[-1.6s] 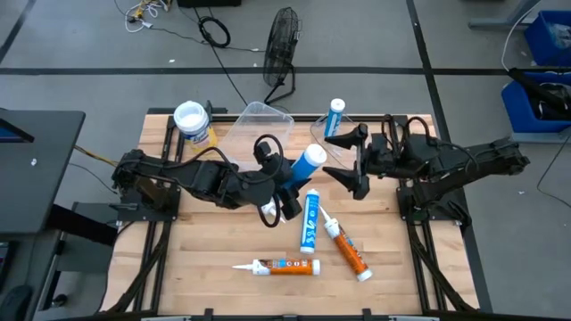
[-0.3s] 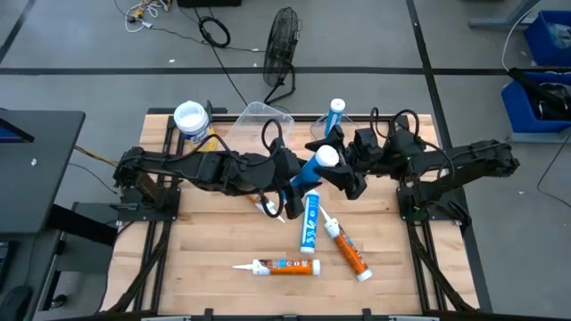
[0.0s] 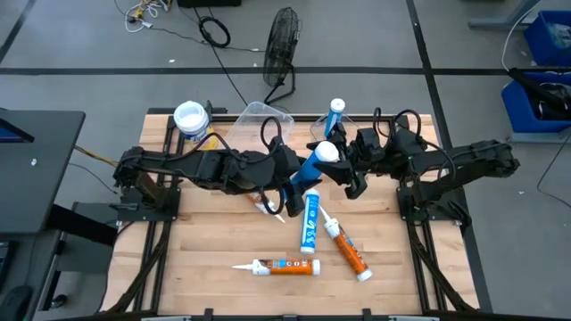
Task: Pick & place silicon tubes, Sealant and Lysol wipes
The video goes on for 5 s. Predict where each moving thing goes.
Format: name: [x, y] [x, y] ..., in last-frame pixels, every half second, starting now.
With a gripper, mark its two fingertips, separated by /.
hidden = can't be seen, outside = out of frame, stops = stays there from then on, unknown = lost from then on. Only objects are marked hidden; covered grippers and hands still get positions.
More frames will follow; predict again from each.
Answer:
blue silicone tube: [311, 167] [313, 166] [320, 158] [336, 142] [350, 129] [356, 128] [356, 131] [355, 130] [350, 131] stops
robot's left gripper: [316, 164]/[322, 180] [315, 162]/[322, 182] [313, 156]/[321, 176] [304, 150]/[313, 169] [297, 150]/[306, 169] [292, 150]/[301, 168] [290, 142]/[300, 160] stops
robot's right gripper: [312, 163]/[308, 148] [312, 162]/[307, 148] [316, 157]/[313, 143] [326, 140]/[328, 127] [342, 112]/[351, 103] [349, 112]/[361, 107] [359, 112]/[370, 111] [350, 113]/[361, 110] [344, 114]/[354, 111] [341, 116]/[353, 113] [336, 119]/[352, 113]

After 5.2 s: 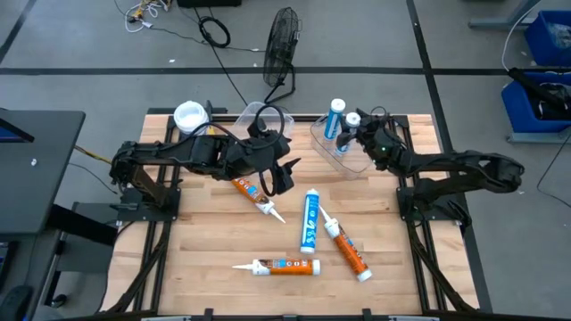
blue silicone tube: [310, 221] [310, 221] [310, 221] [310, 221] [308, 221] [304, 219] [302, 215] [302, 202] [303, 159] [316, 144] [318, 147]
robot's left gripper: [292, 141]/[300, 158] [292, 146]/[302, 161] [292, 184]/[305, 191] [295, 207]/[311, 214] [297, 218]/[316, 226] [293, 219]/[309, 229] [295, 221]/[303, 229] [295, 203]/[304, 212] [299, 162]/[309, 172] [311, 153]/[320, 164] [312, 156]/[321, 167]
robot's right gripper: [340, 116]/[356, 110] [355, 112]/[370, 103] [360, 145]/[371, 135] [354, 159]/[365, 149] [351, 162]/[362, 151] [351, 162]/[362, 151] [351, 160]/[363, 150] [352, 157]/[364, 146] [348, 156]/[353, 145] [336, 144]/[337, 131] [322, 143]/[319, 130]

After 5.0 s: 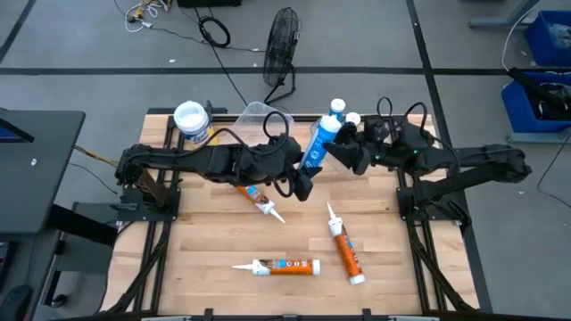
blue silicone tube: [318, 147] [319, 148] [319, 146] [319, 144] [351, 123] [381, 126] [376, 135] [366, 140] [367, 140] [364, 146] [363, 149]
robot's left gripper: [312, 156]/[321, 167] [312, 157]/[321, 169] [312, 157]/[321, 168] [310, 154]/[322, 169] [307, 149]/[319, 165] [304, 148]/[316, 163] [301, 149]/[313, 165] [301, 152]/[313, 168] [300, 158]/[313, 175] [302, 161]/[315, 177] [303, 161]/[317, 177]
robot's right gripper: [322, 143]/[319, 130] [323, 135]/[318, 124] [322, 130]/[319, 123] [323, 127]/[321, 120] [358, 104]/[362, 97] [381, 108]/[390, 103] [370, 120]/[382, 114] [360, 128]/[371, 121] [361, 127]/[372, 120] [359, 132]/[370, 127] [359, 138]/[369, 133]

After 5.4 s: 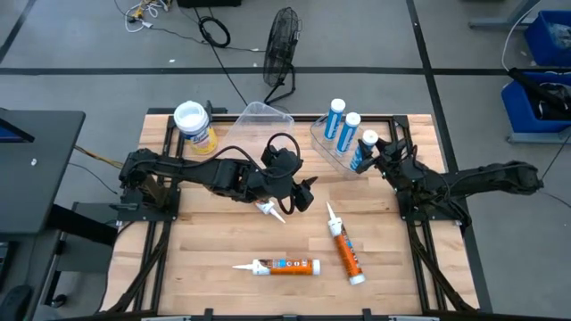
robot's left gripper: [303, 161]/[317, 177] [304, 161]/[316, 177] [306, 164]/[318, 180] [306, 164]/[318, 181] [306, 164]/[318, 181] [304, 166]/[315, 184] [303, 191]/[308, 210] [286, 186]/[294, 203] [263, 188]/[271, 206] [260, 198]/[265, 218] [260, 203]/[264, 223]
robot's right gripper: [359, 139]/[370, 134] [359, 138]/[369, 133] [354, 140]/[364, 135] [350, 143]/[362, 136] [348, 139]/[363, 130] [352, 122]/[370, 110] [352, 158]/[358, 140] [358, 218]/[363, 202] [346, 228]/[356, 215] [333, 237]/[348, 225] [328, 235]/[345, 223]

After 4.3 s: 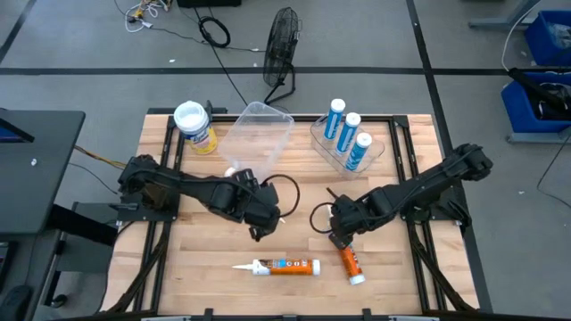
orange sealant tube with white nozzle: [345, 247] [345, 247] [344, 247] [344, 247] [342, 243] [341, 214] [343, 184] [345, 159] [341, 156] [342, 153] [335, 160]
robot's left gripper: [260, 192]/[267, 211] [260, 203]/[264, 223] [260, 203]/[264, 223] [260, 202]/[264, 223] [260, 202]/[265, 222] [263, 201]/[267, 222] [287, 195]/[293, 216] [318, 173]/[325, 190] [326, 157]/[332, 170] [330, 161]/[336, 175] [334, 168]/[339, 182]
robot's right gripper: [340, 235]/[352, 224] [329, 234]/[347, 221] [325, 236]/[343, 226] [328, 235]/[339, 228] [325, 232]/[335, 226] [327, 199]/[335, 195] [341, 162]/[344, 157] [343, 145]/[346, 136] [341, 144]/[340, 134] [346, 139]/[342, 129] [339, 144]/[335, 134]

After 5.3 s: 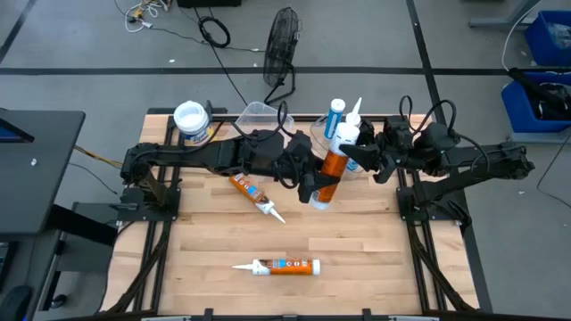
robot's left gripper: [335, 170]/[339, 181] [336, 169]/[339, 180] [336, 166]/[339, 178] [336, 165]/[340, 178] [336, 166]/[339, 178] [336, 166]/[339, 178] [336, 162]/[339, 174] [336, 161]/[339, 173] [333, 171]/[336, 186] [315, 150]/[319, 168] [321, 131]/[327, 148]
robot's right gripper: [339, 144]/[335, 134] [339, 145]/[335, 134] [340, 147]/[335, 134] [341, 146]/[335, 132] [343, 145]/[337, 133] [341, 157]/[332, 142] [325, 165]/[317, 149] [323, 160]/[319, 151] stops

